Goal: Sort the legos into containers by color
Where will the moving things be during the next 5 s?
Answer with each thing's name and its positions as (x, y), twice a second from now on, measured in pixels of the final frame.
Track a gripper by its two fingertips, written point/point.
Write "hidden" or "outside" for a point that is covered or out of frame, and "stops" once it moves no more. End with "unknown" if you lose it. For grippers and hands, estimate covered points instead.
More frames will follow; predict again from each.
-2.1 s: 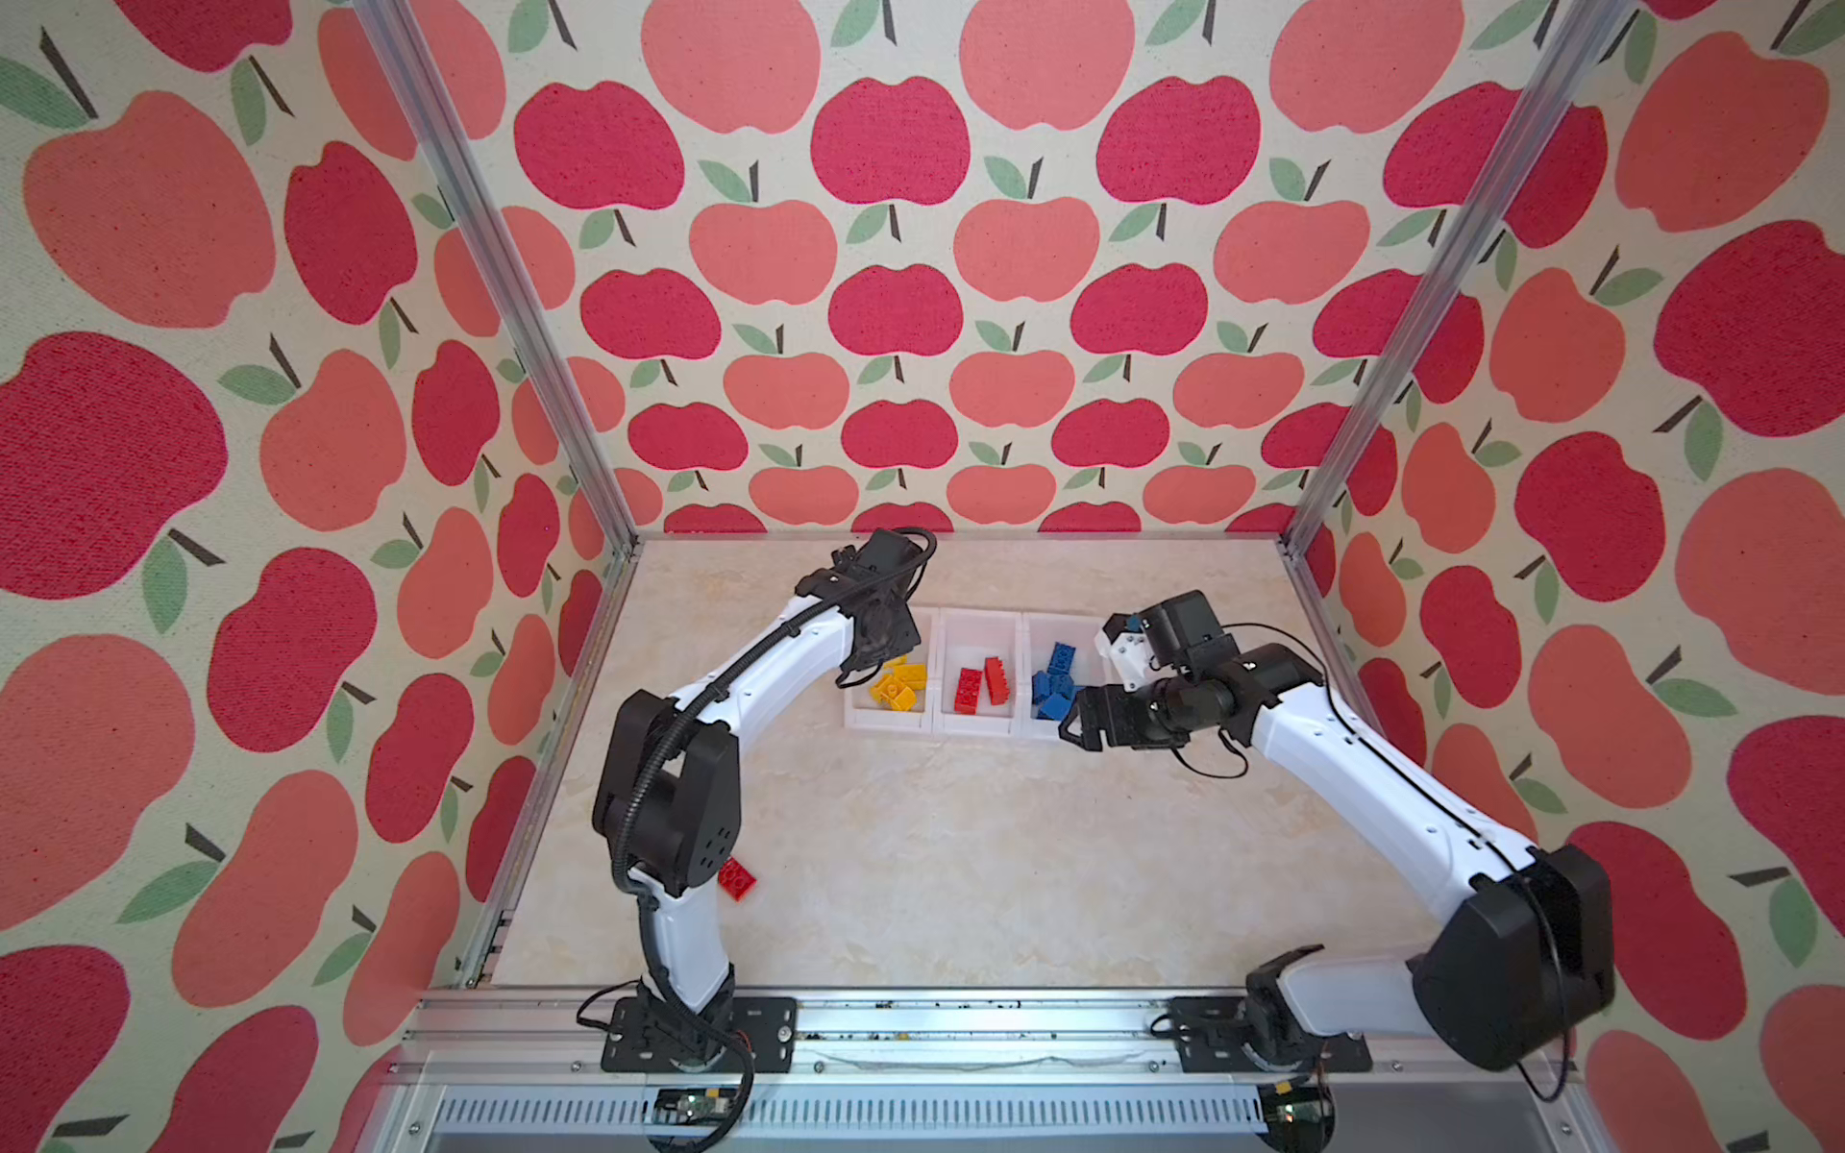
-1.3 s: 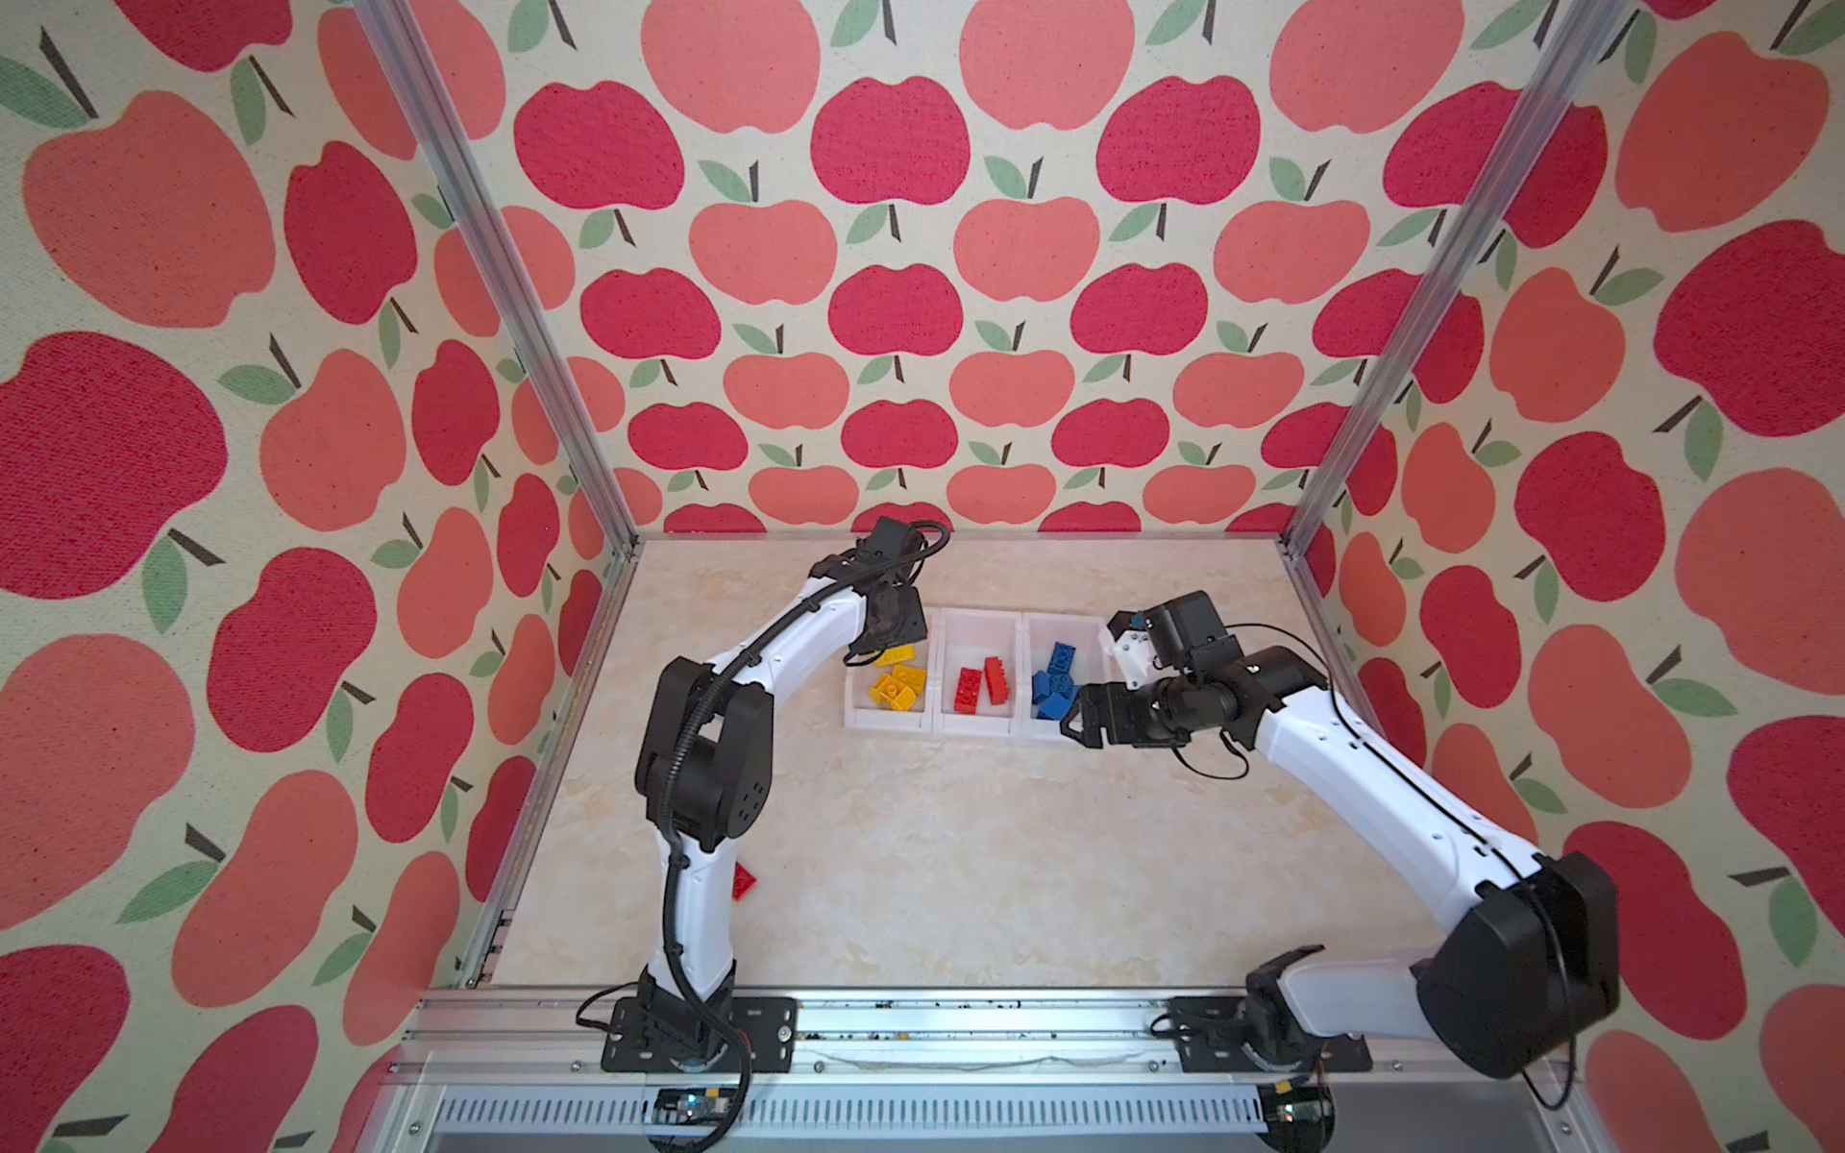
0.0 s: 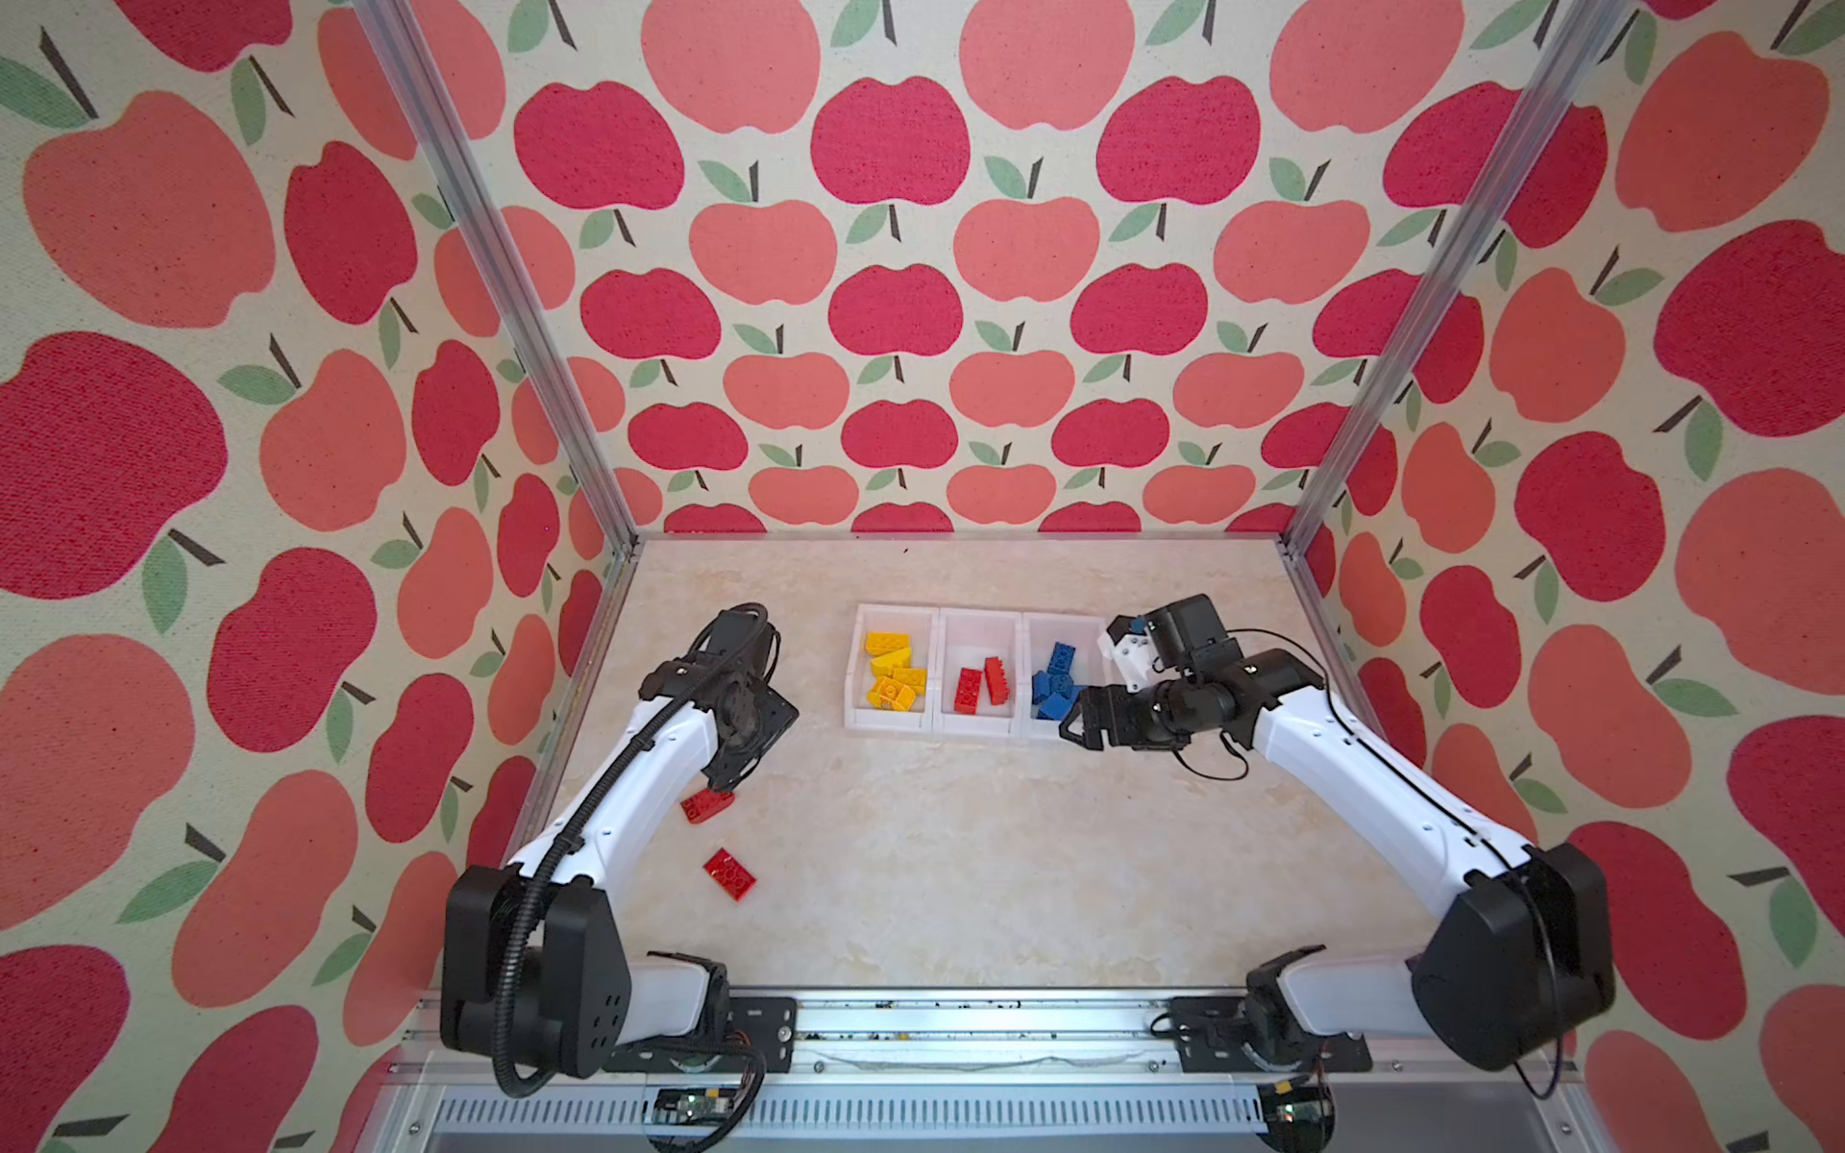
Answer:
red lego brick: (706, 801) (706, 801) (706, 801) (706, 801) (709, 794) (718, 790) (761, 729) (843, 665) (926, 622) (960, 633) (975, 647)
left gripper: (724, 784)/(758, 747) (698, 825)/(715, 787) (700, 827)/(712, 782) (701, 821)/(709, 778) (705, 812)/(709, 778) (713, 808)/(718, 776) (752, 746)/(765, 714) (832, 681)/(851, 652) (917, 635)/(939, 610) (947, 639)/(976, 622) (951, 642)/(995, 627)
right gripper: (1058, 735)/(1067, 721) (1055, 732)/(1066, 717) (1055, 727)/(1064, 713) (1052, 720)/(1061, 706) (1047, 713)/(1056, 699) (1051, 719)/(1060, 704) (1060, 737)/(1069, 722) (1073, 746)/(1082, 732) (1085, 749)/(1094, 735) stops

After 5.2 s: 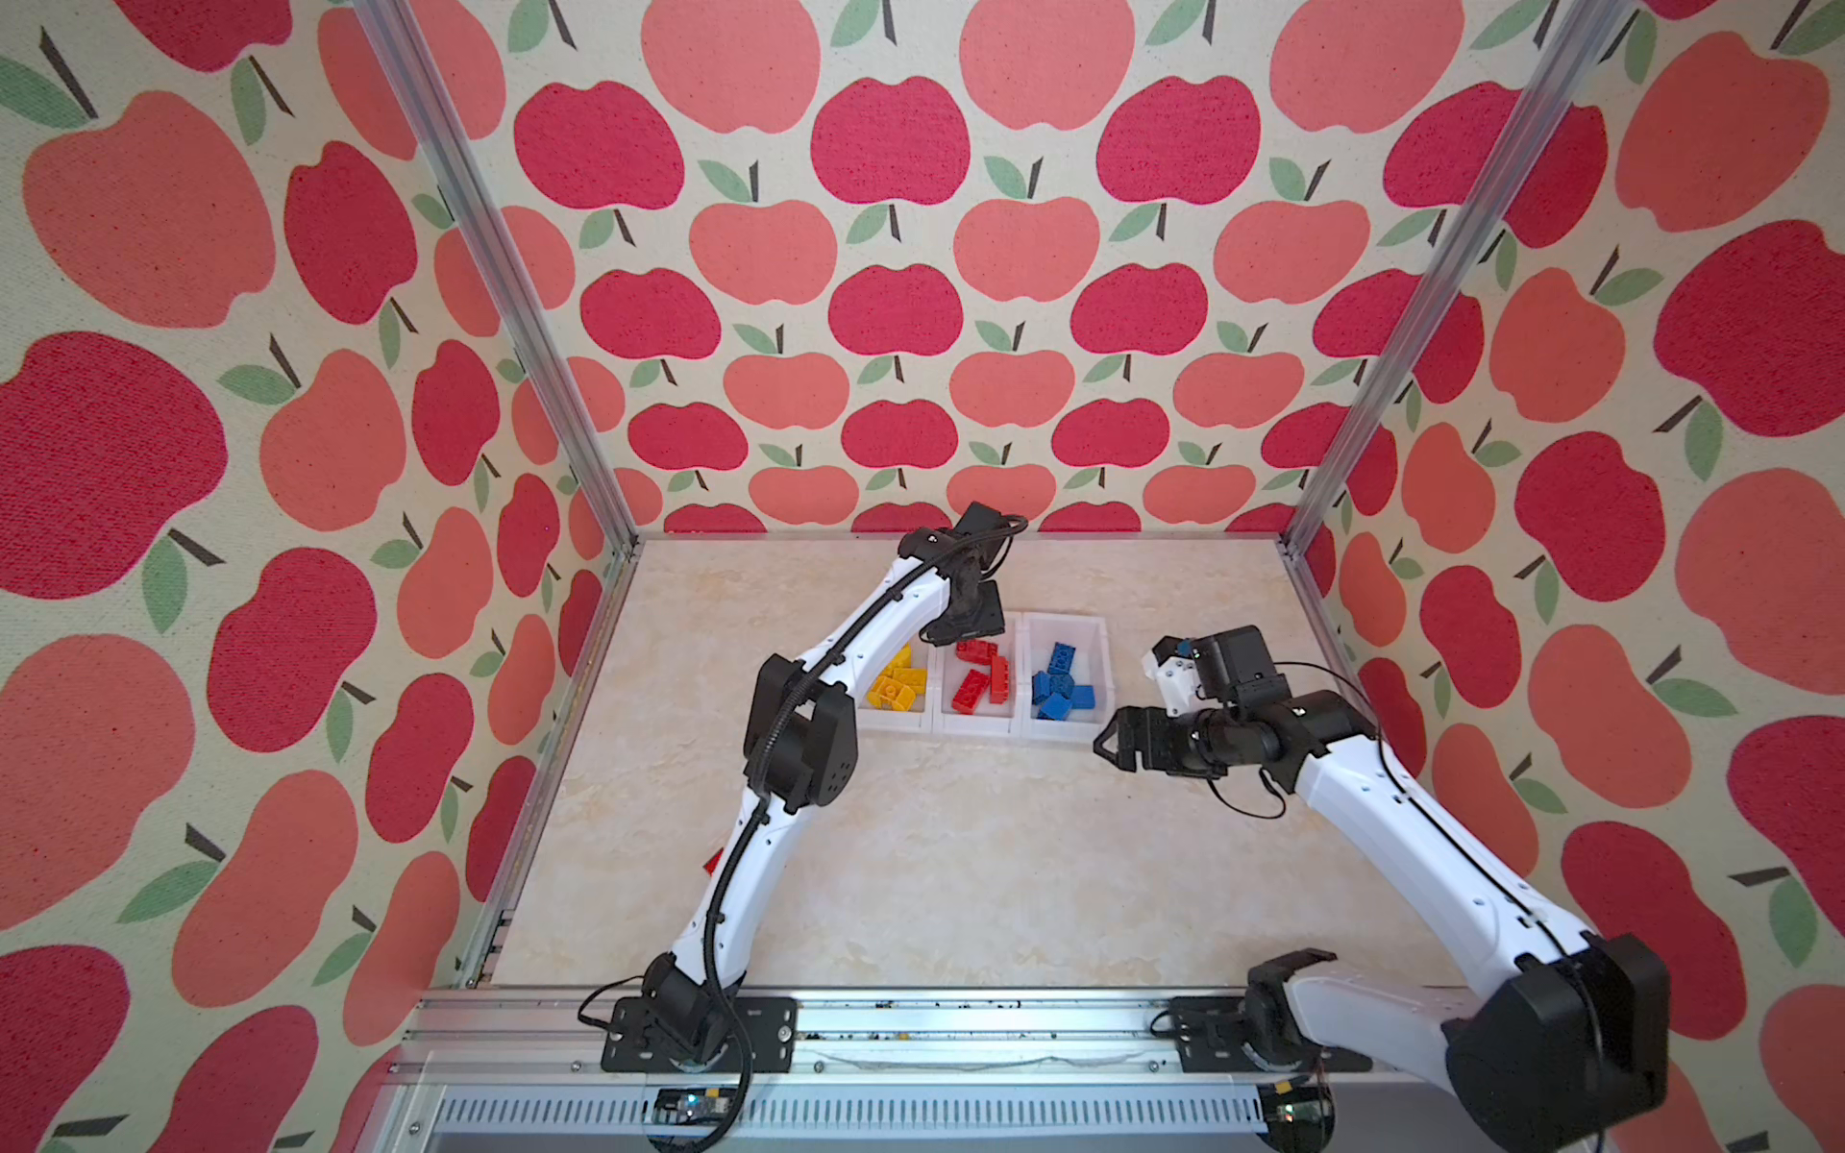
left gripper: (949, 643)/(997, 628) (922, 663)/(974, 649) (856, 716)/(906, 690) (781, 792)/(830, 760) (722, 871)/(768, 837) (710, 909)/(761, 863) (716, 896)/(751, 865) (753, 829)/(784, 803) (838, 735)/(864, 718) (920, 684)/(946, 674) (946, 670)/(972, 664)

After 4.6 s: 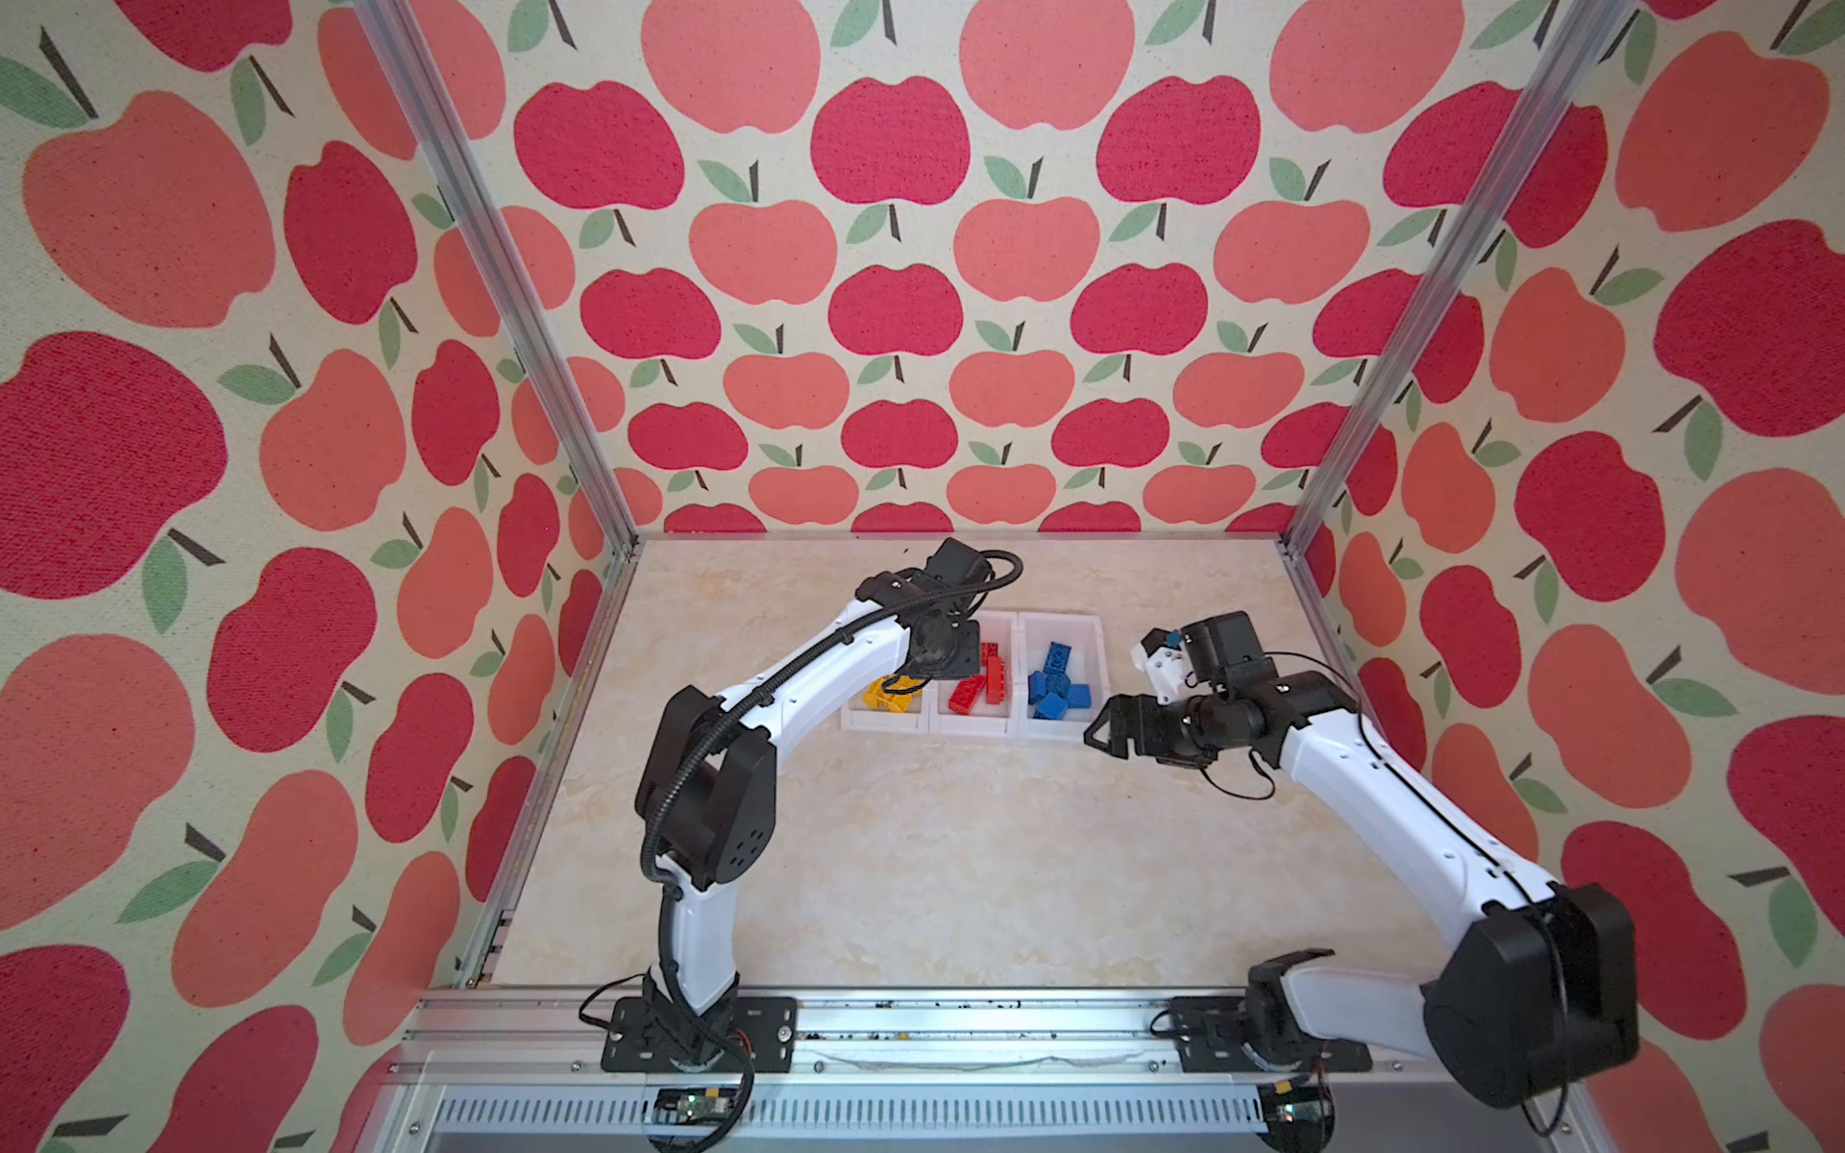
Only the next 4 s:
left gripper: (931, 677)/(957, 669) (949, 669)/(974, 663) (940, 669)/(977, 666) (937, 666)/(983, 663) (902, 669)/(951, 666) (799, 695)/(839, 689) (679, 715)/(758, 699) (646, 719)/(737, 699) (640, 718)/(732, 695)
right gripper: (1084, 741)/(1093, 726) (1087, 741)/(1096, 726) (1087, 744)/(1096, 729) (1087, 744)/(1096, 729) (1096, 726)/(1104, 709) (1127, 692)/(1133, 677) (1173, 710)/(1176, 680) (1175, 728)/(1179, 693) (1173, 738)/(1179, 698)

